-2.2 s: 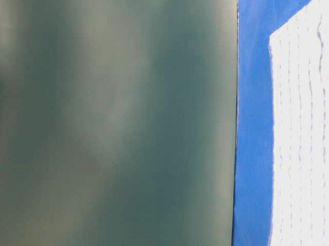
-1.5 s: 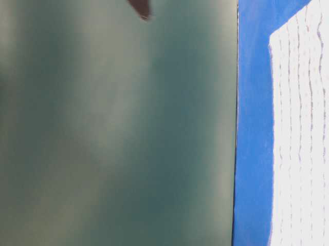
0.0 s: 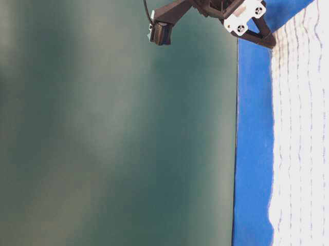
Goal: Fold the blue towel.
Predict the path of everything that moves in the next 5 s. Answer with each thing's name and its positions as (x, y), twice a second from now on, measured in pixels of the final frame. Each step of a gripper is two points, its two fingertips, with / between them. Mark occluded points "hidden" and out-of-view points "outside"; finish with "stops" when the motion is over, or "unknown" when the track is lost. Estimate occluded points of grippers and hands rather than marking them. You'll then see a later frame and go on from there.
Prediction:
white towel with blue stripes: (302, 132) (302, 132) (301, 132) (306, 129) (313, 127) (322, 125) (323, 120) stops
right gripper: (272, 47)/(275, 44) (270, 47)/(272, 44) (262, 48)/(264, 45) (266, 34)/(269, 31) (278, 15)/(282, 12) (303, 0)/(307, 0) outside outside (296, 19)/(301, 13) (324, 21)/(328, 17) (319, 20)/(323, 15)

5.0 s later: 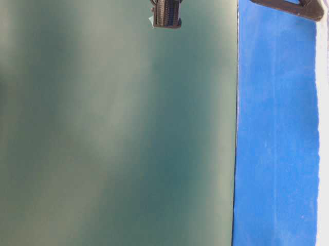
white towel with blue stripes: (323, 123) (300, 125) (268, 127) (266, 137) (264, 147) (266, 128) (271, 88) (276, 48) (279, 49) (283, 81) (288, 109)
right gripper: (319, 20)/(323, 15) (276, 17)/(280, 12) (215, 16)/(219, 11) (200, 38)/(203, 34) (185, 60)/(188, 57) (178, 70)/(181, 66) (178, 70)/(181, 67) (178, 71)/(180, 67) (184, 83)/(186, 80) (194, 104)/(197, 102) (198, 122)/(200, 119)
left gripper: outside outside outside outside (207, 212)/(214, 216) (216, 171)/(225, 175) (232, 101)/(244, 103) (248, 30)/(262, 31) (269, 22)/(284, 23) (294, 61)/(308, 64) (304, 105)/(319, 112)

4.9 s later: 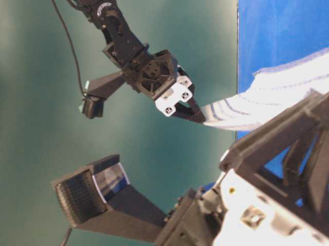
white towel with blue stripes: (285, 108) (295, 114) (295, 114) (295, 114) (295, 114) (295, 114) (295, 114) (294, 114) (293, 114) (287, 115) (282, 116)
right gripper: (203, 122)/(205, 120) (173, 101)/(178, 97) (149, 57)/(154, 53) (150, 48)/(156, 44) (181, 66)/(186, 62) (236, 81)/(240, 78) (262, 83)/(265, 80) (261, 84)/(264, 80) (257, 85)/(260, 81) (248, 82)/(252, 79) (239, 80)/(243, 76)
left gripper: (315, 93)/(328, 98) (241, 156)/(258, 165) (165, 202)/(174, 208) (154, 205)/(162, 209) (184, 173)/(190, 176) (239, 141)/(244, 144) (261, 133)/(265, 135) (257, 136)/(261, 138) (253, 138)/(258, 141) (242, 142)/(247, 144) (231, 145)/(236, 148)

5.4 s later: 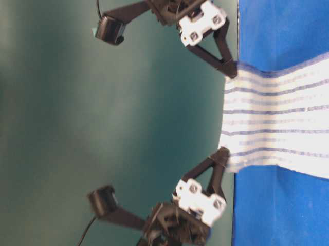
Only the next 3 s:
white towel with blue stripes: (278, 117) (290, 116) (308, 110) (310, 110) (310, 113) stops
right gripper: (232, 78)/(236, 74) (267, 68)/(271, 64) (291, 58)/(296, 53) (319, 56)/(325, 50) (312, 43)/(315, 30) (222, 37)/(234, 27) (126, 6)/(131, 3)
left gripper: (223, 148)/(228, 151) (261, 161)/(269, 167) (305, 166)/(315, 172) (322, 167)/(328, 173) (308, 182)/(314, 207) (236, 208)/(257, 232) outside

